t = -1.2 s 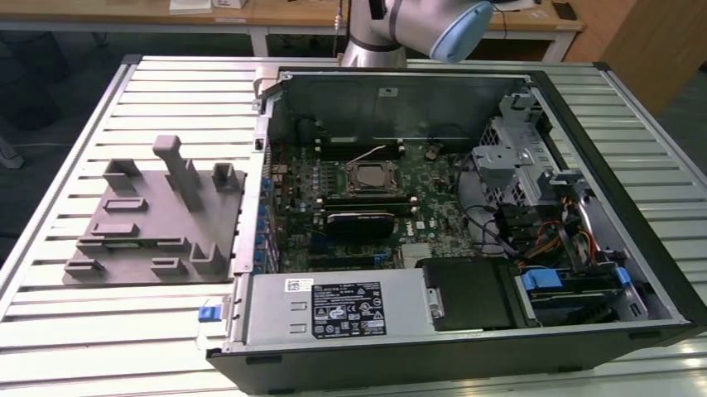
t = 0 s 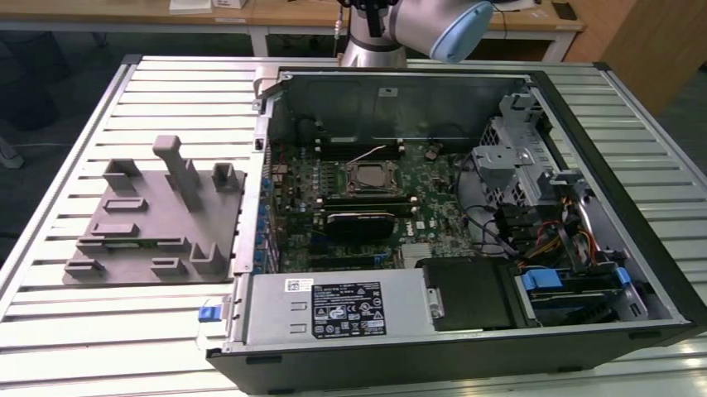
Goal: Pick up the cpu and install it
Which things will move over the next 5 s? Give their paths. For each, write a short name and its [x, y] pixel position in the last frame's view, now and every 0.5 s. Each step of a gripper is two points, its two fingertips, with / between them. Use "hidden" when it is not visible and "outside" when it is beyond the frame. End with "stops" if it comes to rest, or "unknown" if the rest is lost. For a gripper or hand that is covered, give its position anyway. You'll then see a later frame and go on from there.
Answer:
gripper: [379, 32]/[378, 32] [378, 34]/[378, 34] [378, 37]/[378, 37] [378, 40]/[377, 40] [378, 43]/[377, 43] [377, 47]/[377, 47] [377, 52]/[376, 52] [376, 56]/[376, 56] [376, 62]/[376, 62] [376, 67]/[376, 67] [377, 71]/[377, 71]

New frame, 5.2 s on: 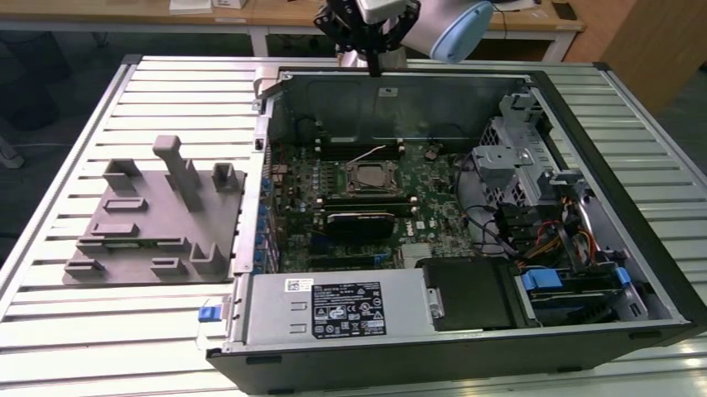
gripper: [378, 73]/[377, 73] [379, 78]/[379, 78] [379, 84]/[378, 84] [378, 89]/[378, 89] [377, 95]/[377, 95] [377, 100]/[376, 100] [376, 105]/[376, 105] [375, 110]/[375, 110] [374, 115]/[374, 115] [373, 120]/[373, 120] [372, 123]/[372, 123]

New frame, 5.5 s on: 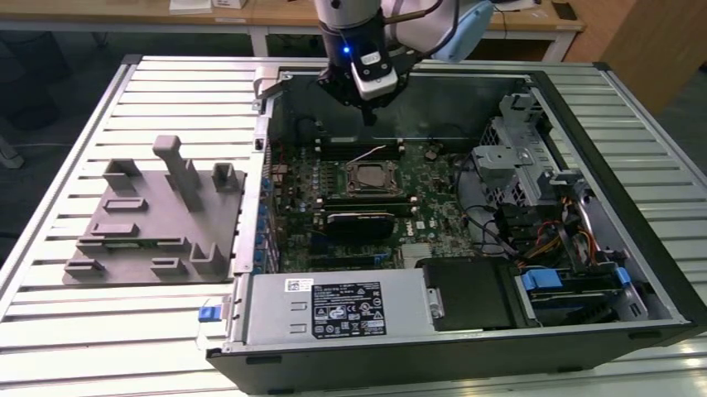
gripper: [372, 122]/[371, 122] [371, 127]/[370, 127] [370, 134]/[369, 134] [369, 138]/[369, 138] [371, 140]/[370, 140] [372, 143]/[372, 143] stops

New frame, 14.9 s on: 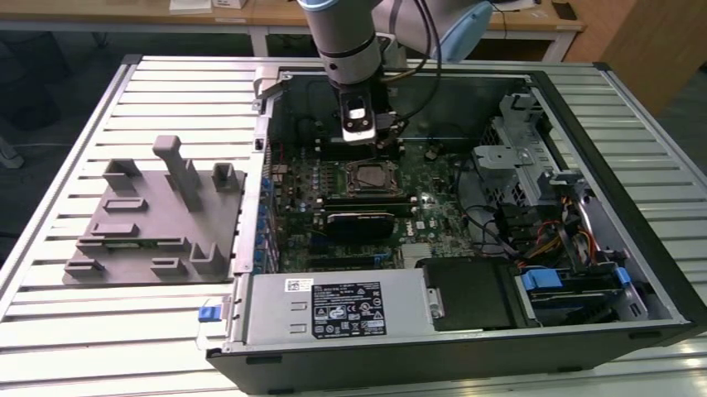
gripper: [379, 153]/[379, 153] [380, 153]/[380, 153] [380, 152]/[379, 152] [379, 152]/[379, 152] [379, 152]/[379, 152] [380, 149]/[380, 148] [380, 146]/[380, 146] [381, 143]/[380, 143] [381, 141]/[381, 141] stops

